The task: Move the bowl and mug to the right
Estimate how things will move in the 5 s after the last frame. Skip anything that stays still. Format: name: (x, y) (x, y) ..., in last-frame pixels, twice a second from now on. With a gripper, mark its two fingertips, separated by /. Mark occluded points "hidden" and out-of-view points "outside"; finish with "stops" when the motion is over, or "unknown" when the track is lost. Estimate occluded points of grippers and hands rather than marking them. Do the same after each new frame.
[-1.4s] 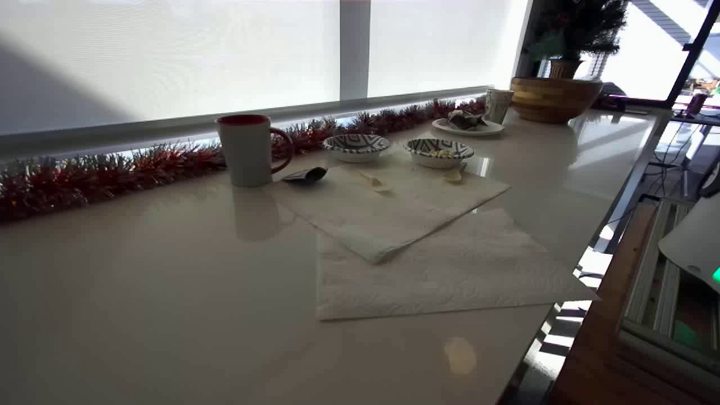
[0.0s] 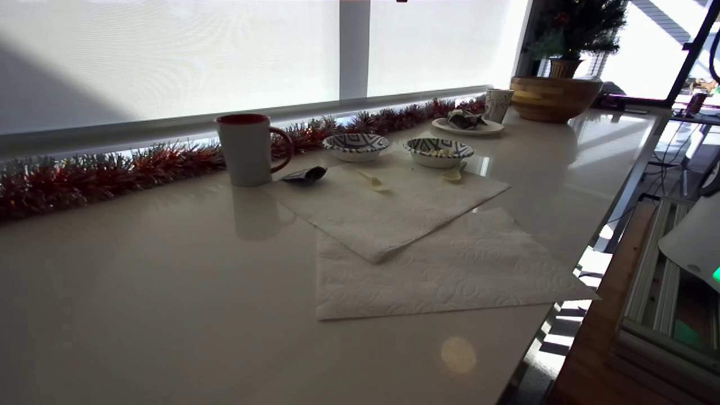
black and white patterned bowl: (357, 147) (357, 147) (357, 147) (357, 147) (357, 147) (357, 147) (357, 147) (356, 147) (355, 147) (358, 136) (379, 111)
gripper: (402, 0)/outside (387, 66)/(352, 79) (368, 104)/(335, 120) (348, 125)/(316, 140) (344, 137)/(312, 152) (341, 147)/(320, 158) (339, 148)/(325, 155) (339, 149)/(326, 157) (336, 155)/(331, 157) (333, 148)/(331, 149) (351, 114)/(349, 116)

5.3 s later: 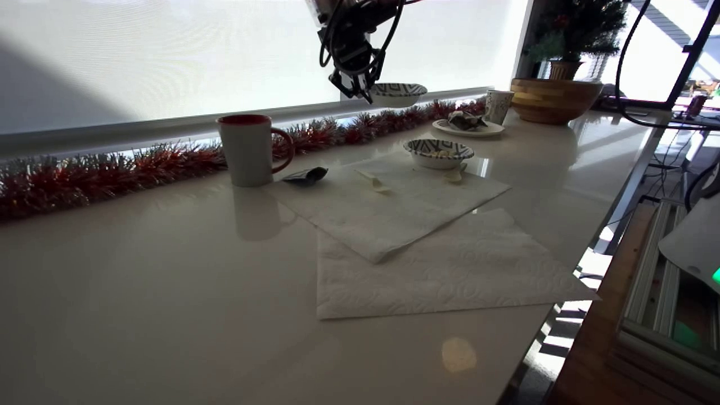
black and white patterned bowl: (396, 94) (422, 102) (448, 113) (448, 122) (448, 132) stops
gripper: (371, 101)/(369, 102) (406, 99)/(404, 100) (424, 116)/(422, 117) (428, 135)/(425, 137) (427, 113)/(407, 121) (395, 81)/(363, 94) (354, 82)/(325, 93) (352, 83)/(323, 94) (299, 99)/(259, 101) (268, 122)/(230, 123) (260, 131)/(246, 132)

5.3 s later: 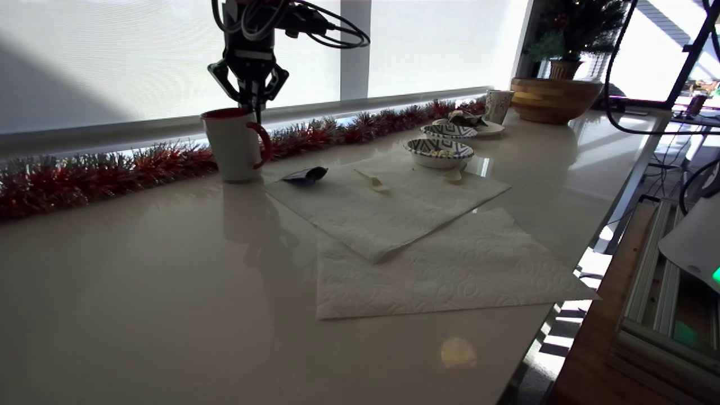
white mug with red handle: (235, 145) (246, 107) (309, 82) (360, 92) (367, 99) (385, 108) (398, 114) (397, 121) stops
gripper: (256, 123)/(251, 123) (266, 88)/(261, 88) (329, 66)/(325, 66) (378, 78)/(374, 77) (385, 85)/(381, 85) (399, 95)/(396, 95) (411, 100)/(408, 100) (409, 107)/(406, 107) (409, 111)/(406, 111) (412, 108)/(400, 108) (419, 75)/(393, 73)

